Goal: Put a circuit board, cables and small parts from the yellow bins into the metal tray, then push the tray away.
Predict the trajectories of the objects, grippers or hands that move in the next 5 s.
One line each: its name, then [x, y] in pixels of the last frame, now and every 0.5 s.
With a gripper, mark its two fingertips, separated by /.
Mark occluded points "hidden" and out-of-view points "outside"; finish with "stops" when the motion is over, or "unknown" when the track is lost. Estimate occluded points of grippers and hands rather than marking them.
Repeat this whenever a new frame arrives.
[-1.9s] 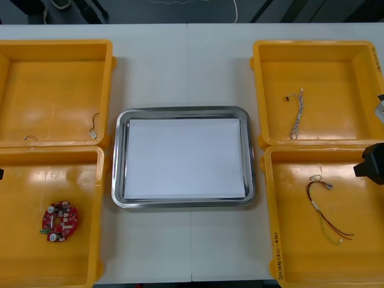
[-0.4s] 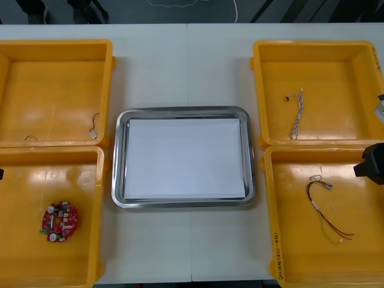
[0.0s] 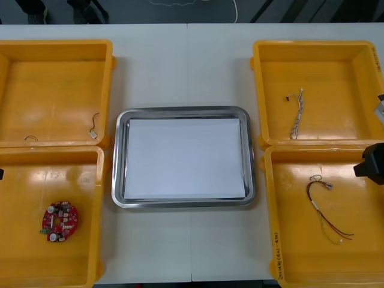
robot's left gripper: [5, 175]/outside [5, 175]/outside [5, 175]/outside [5, 175]/outside [5, 175]/outside [5, 175]/outside [5, 175]/outside [3, 181]/outside outside outside outside
robot's right gripper: [352, 174]/[375, 171] [352, 174]/[375, 171] [352, 174]/[375, 171] [352, 174]/[375, 171] [352, 174]/[375, 171] [352, 174]/[375, 171] [352, 174]/[375, 171] [353, 179]/[376, 177] [346, 183]/[366, 175] [322, 193]/[340, 185] [310, 202]/[326, 195]

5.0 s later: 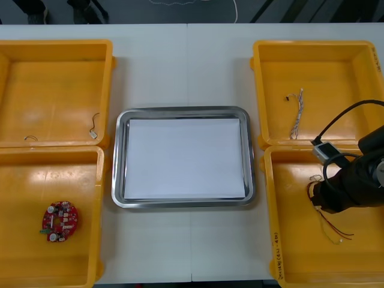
red, black and yellow cable: [326, 209] [326, 209] [326, 209] [327, 212] [328, 214] [327, 207] [325, 195] [314, 185] [302, 180] [297, 177] [296, 176]
robot's left gripper: outside outside [12, 191]/[6, 214] [32, 200]/[25, 222] [38, 207]/[32, 229] [44, 211]/[38, 233] [49, 215]/[43, 237] [49, 220]/[43, 242] [49, 220]/[43, 242] [50, 219]/[44, 241] [50, 221]/[46, 238]
robot's right gripper: [310, 202]/[326, 195] [303, 208]/[319, 201] [299, 210]/[315, 203] [300, 209]/[313, 204] [310, 207]/[310, 207] [322, 202]/[323, 202] [314, 191]/[315, 191] [300, 178]/[301, 178] [288, 173]/[289, 173] [289, 170]/[289, 170] [287, 170]/[288, 170]

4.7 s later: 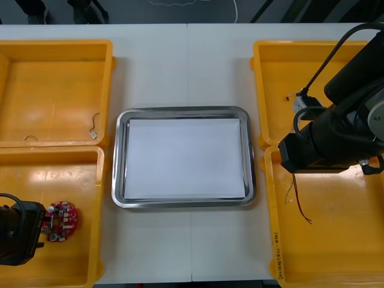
red round circuit board: [59, 221] [60, 222] [61, 222] [34, 228] [5, 230] [2, 208] [13, 188] [47, 177] [67, 169] [97, 161] [132, 162]
robot's left gripper: [51, 219]/[45, 240] [49, 227]/[48, 230] [49, 227]/[49, 229] [21, 225]/[20, 228] outside outside [5, 171]/[2, 172] [49, 159]/[47, 159] [53, 154]/[51, 154] [84, 149]/[81, 149] [129, 148]/[127, 148]

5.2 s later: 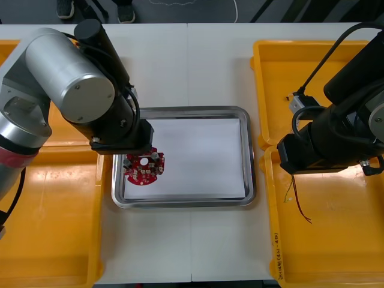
red round circuit board: [144, 166] [151, 174] [150, 182] stops
red, black and yellow cable: [296, 176] [296, 176] [296, 176] [296, 176] [296, 175] [295, 174] [285, 169] [253, 157] [232, 161] [212, 166] [210, 169]
robot's left gripper: [139, 153]/[137, 153] [147, 159]/[145, 159] [144, 170]/[143, 170] [146, 172]/[144, 172] [154, 172]/[135, 171] [141, 165]/[121, 165] [143, 148]/[121, 149] [106, 135]/[84, 136] [67, 125]/[45, 128] [49, 121]/[28, 123] [45, 112]/[25, 114]
robot's right gripper: [286, 169]/[287, 169] [286, 169]/[287, 169] [287, 168]/[287, 168] [287, 168]/[287, 168] [287, 168]/[287, 168] [287, 168]/[287, 168] [274, 164]/[274, 164] [241, 157]/[242, 157] [221, 162]/[222, 161] [201, 164]/[201, 164] [201, 175]/[201, 174]

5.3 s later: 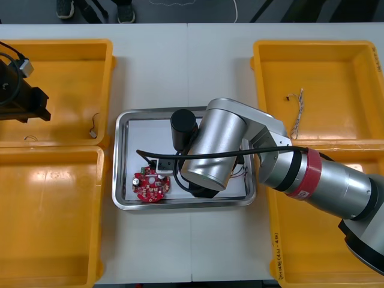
small silver part with thin wires: [34, 140] [34, 140] [34, 140] [34, 140] hidden [43, 126] [37, 114] [39, 107] [38, 112] stops
robot's left gripper: [51, 119]/[32, 120] [52, 130]/[33, 132] [50, 137]/[30, 138] [48, 139]/[29, 141] [38, 141]/[37, 141] [43, 128]/[42, 128] [37, 111]/[36, 111] [40, 102]/[34, 102] [46, 100]/[26, 101] [55, 94]/[37, 97] [62, 104]/[45, 106]
robot's right gripper: [199, 179]/[200, 177] [199, 184]/[200, 167] [216, 160]/[218, 143] [246, 126]/[250, 108] [291, 110]/[299, 93] [318, 100]/[330, 88] [323, 95]/[339, 88] [318, 98]/[336, 97] [295, 103]/[312, 106] [291, 114]/[307, 117] [287, 115]/[304, 119]

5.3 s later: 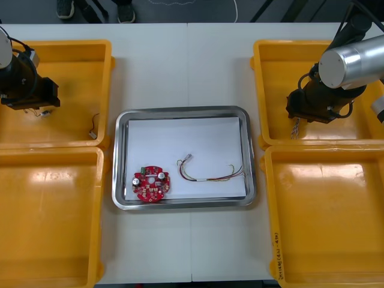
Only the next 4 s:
white and grey twisted cable: [297, 113] [297, 114] [297, 114] [297, 114] [298, 114] [296, 110] [293, 108] [290, 106] [280, 102]
robot's left gripper: [61, 104]/[43, 106] [60, 107]/[43, 109] [59, 113]/[42, 115] [54, 114]/[47, 115] [52, 117]/[48, 118] [47, 106]/[43, 106] [39, 94]/[35, 94] [62, 90]/[57, 90] [119, 106]/[115, 106]
robot's right gripper: [288, 117]/[304, 121] [289, 118]/[305, 122] [290, 119]/[302, 122] [296, 121]/[296, 121] [297, 121]/[298, 121] [298, 106]/[298, 106] [292, 106]/[293, 106] [288, 104]/[289, 104] [278, 100]/[279, 100]

